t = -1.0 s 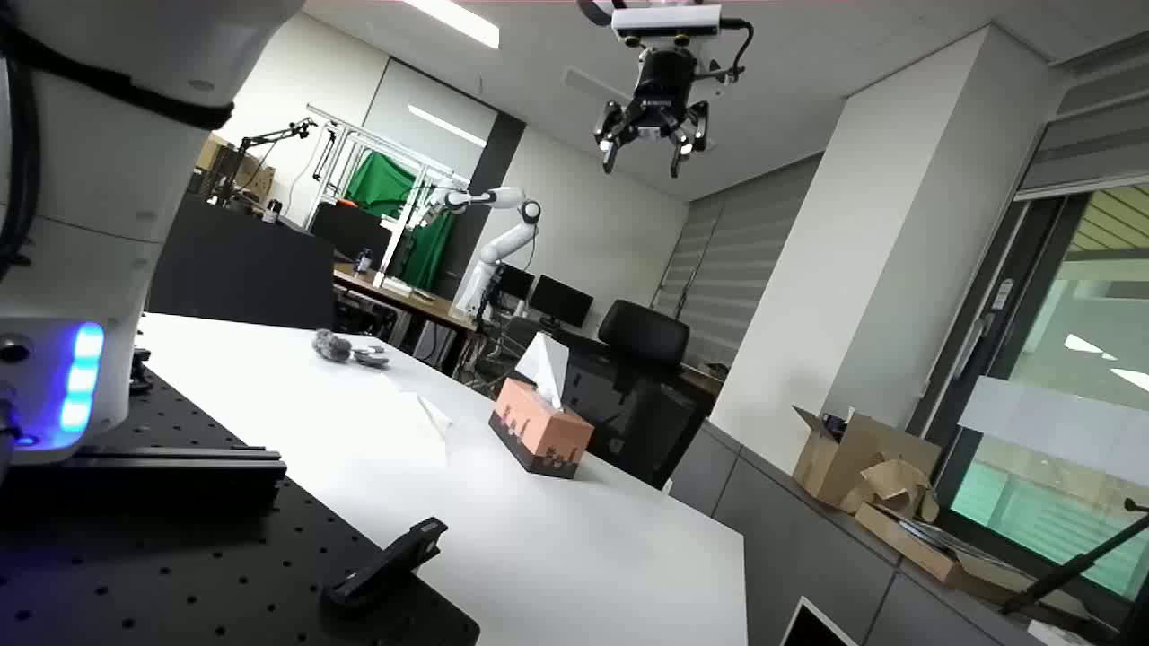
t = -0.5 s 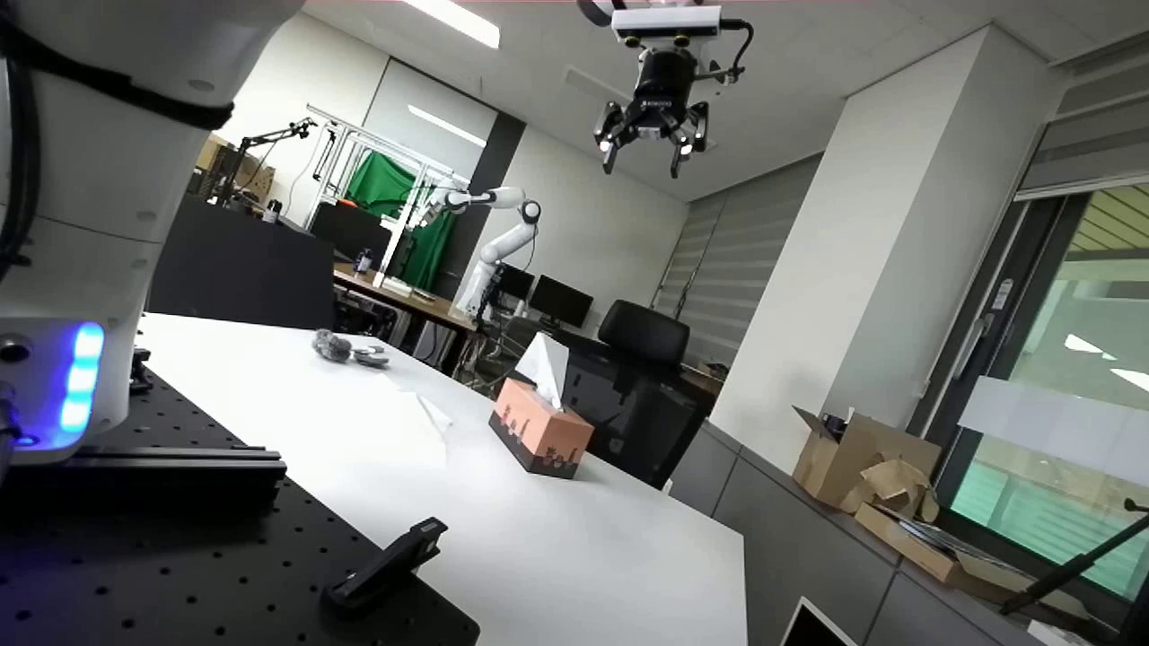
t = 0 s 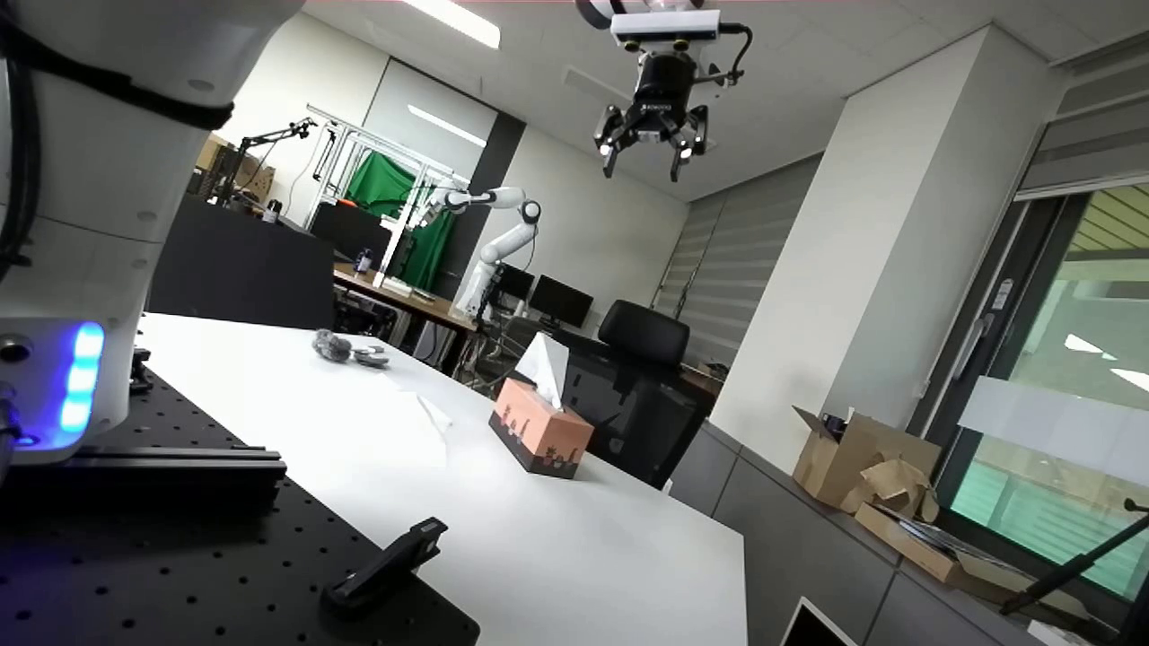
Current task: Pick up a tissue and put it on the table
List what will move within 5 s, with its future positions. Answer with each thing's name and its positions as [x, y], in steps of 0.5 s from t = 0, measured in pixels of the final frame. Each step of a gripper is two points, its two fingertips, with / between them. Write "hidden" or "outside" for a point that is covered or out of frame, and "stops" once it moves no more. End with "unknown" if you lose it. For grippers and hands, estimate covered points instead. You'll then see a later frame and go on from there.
gripper: [670, 177]/[609, 174] [663, 245]/[610, 241] [619, 320]/[583, 318] [594, 340]/[574, 336] [596, 337]/[577, 333] [596, 338]/[577, 333] [579, 339]/[569, 331] [554, 334]/[548, 327] [557, 339]/[551, 333] [549, 343]/[544, 343] [547, 344]/[546, 344]

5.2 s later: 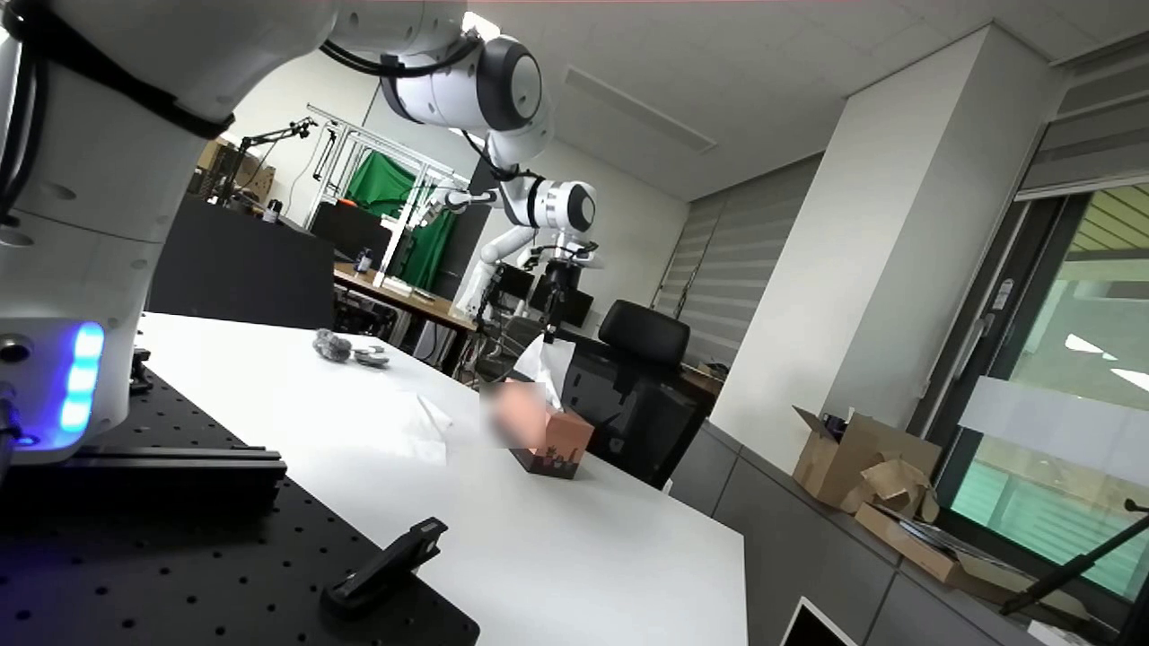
white tissue: [546, 368] [550, 362] [562, 329] [530, 299] [477, 304] [438, 313] [439, 320] [427, 342] [418, 357] [418, 359] [418, 377]
gripper: [549, 342]/[548, 342] [559, 328]/[559, 328] [570, 283]/[570, 283] [545, 251]/[545, 251] [497, 264]/[496, 264] [469, 271]/[469, 271] [471, 267]/[470, 267] [452, 305]/[451, 305] [444, 311]/[444, 311] [444, 311]/[444, 311] [443, 332]/[443, 332]

